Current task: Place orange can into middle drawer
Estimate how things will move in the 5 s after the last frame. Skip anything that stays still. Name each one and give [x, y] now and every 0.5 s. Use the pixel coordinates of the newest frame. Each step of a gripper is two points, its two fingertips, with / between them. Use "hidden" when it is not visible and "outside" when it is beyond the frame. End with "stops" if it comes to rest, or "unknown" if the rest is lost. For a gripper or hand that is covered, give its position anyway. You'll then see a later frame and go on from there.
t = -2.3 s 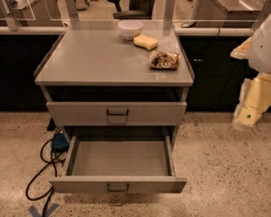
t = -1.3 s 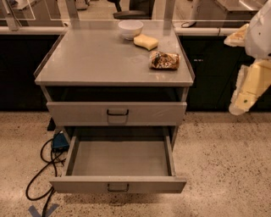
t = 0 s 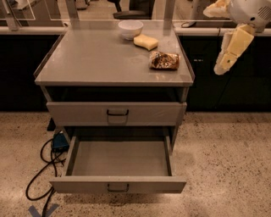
robot gripper: [217, 72]/[204, 13] [198, 69]/[182, 14] [172, 67]/[156, 19] [160, 61]/[147, 16] [158, 57]/[148, 11] [170, 57]/[166, 12] [174, 57]/[172, 12] [172, 63]/[173, 23] [171, 64]/[174, 26] [159, 71]/[162, 36] [155, 74]/[158, 41]

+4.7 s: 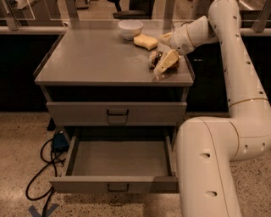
orange can: [164, 61] [164, 61] [164, 61] [165, 61] [165, 61] [165, 58] [167, 56] [195, 34] [209, 21] [212, 20] [207, 33]
robot gripper: [155, 73]/[159, 39] [154, 75]/[157, 42] [152, 73]/[154, 46] [150, 68]/[151, 52] [149, 67]/[151, 52] [149, 65]/[150, 49] [151, 62]/[150, 47] [174, 40]/[177, 20] [184, 27]/[189, 6] [186, 26]/[192, 3] [181, 40]/[189, 12]

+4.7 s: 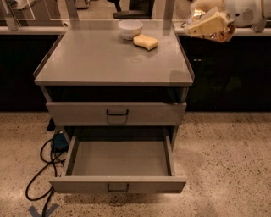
orange can: [211, 25] [205, 37] [196, 51] [180, 72] [153, 102] [135, 121] [130, 125] [122, 139] [123, 144] [126, 147] [131, 147]
robot gripper: [185, 31]/[191, 7] [179, 45]/[188, 15] [172, 57]/[181, 28] [157, 76]/[168, 50] [133, 106]/[144, 83] [117, 127]/[128, 106] [114, 132]/[124, 111] [108, 145]/[118, 126] [110, 149]/[120, 131] [113, 151]/[123, 135] [118, 151]/[129, 136]

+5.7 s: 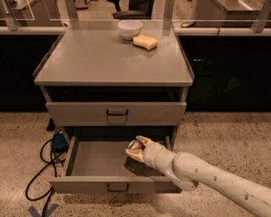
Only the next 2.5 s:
orange can: [137, 148] [139, 150] [140, 150] [140, 150] [137, 158] [133, 166]
robot gripper: [126, 151]/[136, 137] [129, 153]/[139, 140] [130, 154]/[140, 141] [130, 154]/[140, 141] [128, 159]/[146, 137] [125, 166]/[152, 133]

